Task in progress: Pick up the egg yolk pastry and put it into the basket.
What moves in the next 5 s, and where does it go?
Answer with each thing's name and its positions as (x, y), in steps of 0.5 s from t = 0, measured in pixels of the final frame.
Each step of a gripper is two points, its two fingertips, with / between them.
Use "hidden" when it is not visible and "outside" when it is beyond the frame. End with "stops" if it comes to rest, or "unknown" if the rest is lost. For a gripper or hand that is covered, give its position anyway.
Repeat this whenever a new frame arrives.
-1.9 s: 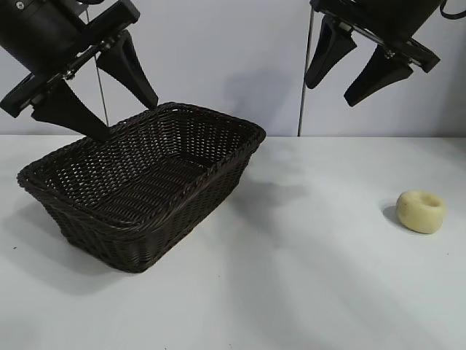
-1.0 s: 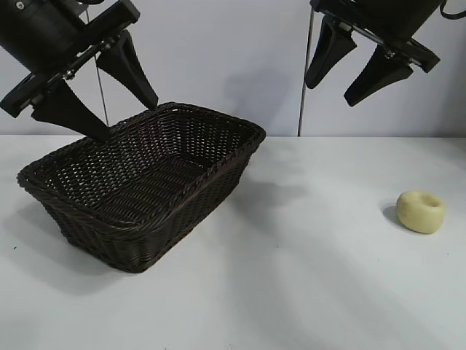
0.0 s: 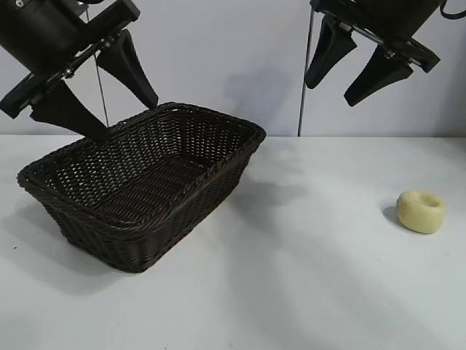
dark wicker basket: (142, 185) (142, 185) (142, 185) (142, 185) (142, 185) (142, 185) (155, 186) (188, 172) (210, 167) (209, 178) (207, 191)
left gripper: (106, 139)/(154, 106) (42, 115)/(104, 76) (0, 182)/(67, 141) (23, 200)/(72, 167) (47, 218)/(77, 193) (70, 236)/(82, 220) (75, 228)/(85, 214) (78, 194)/(94, 190) (89, 168)/(107, 171) (93, 172)/(116, 174) (97, 177)/(124, 178)

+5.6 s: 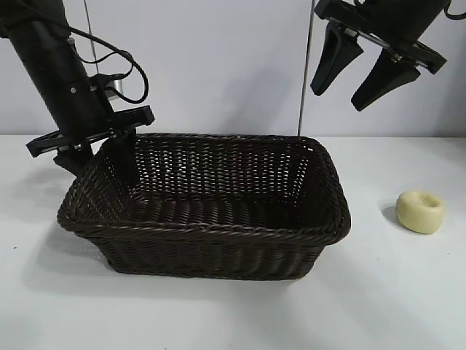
left gripper: (100, 184)/(133, 183) (92, 181)/(139, 181) (89, 170)/(134, 159) (77, 143)/(123, 131) (69, 96)/(118, 81) (99, 110)/(147, 80) (110, 117)/(157, 84) stops
right gripper: (315, 93)/(356, 108) (315, 93)/(356, 108) (315, 93)/(356, 108) (315, 93)/(356, 108) (315, 93)/(356, 108) (315, 93)/(356, 108) (325, 95)/(366, 109) (385, 107)/(429, 117) (416, 136)/(460, 145) (411, 179)/(455, 190) (409, 199)/(444, 206)

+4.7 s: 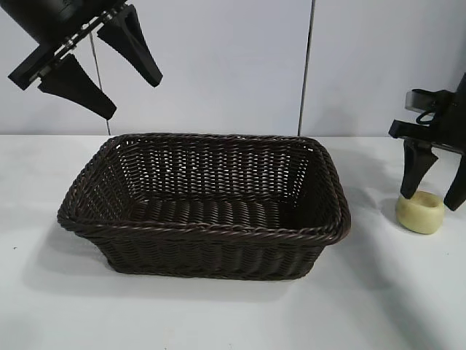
pale yellow egg yolk pastry: (420, 211) (419, 210) (417, 191) (412, 145) (393, 111) (338, 134) (276, 168) (240, 196) (237, 223) stops
right gripper: (406, 196)/(449, 209) (411, 201)/(442, 205) (413, 187)/(434, 185) (409, 143)/(427, 138) (390, 108)/(408, 103) (335, 132)/(353, 127) (273, 168)/(292, 161) (237, 186)/(261, 181) (240, 164)/(289, 170) (302, 121)/(349, 131) (324, 116)/(370, 127)

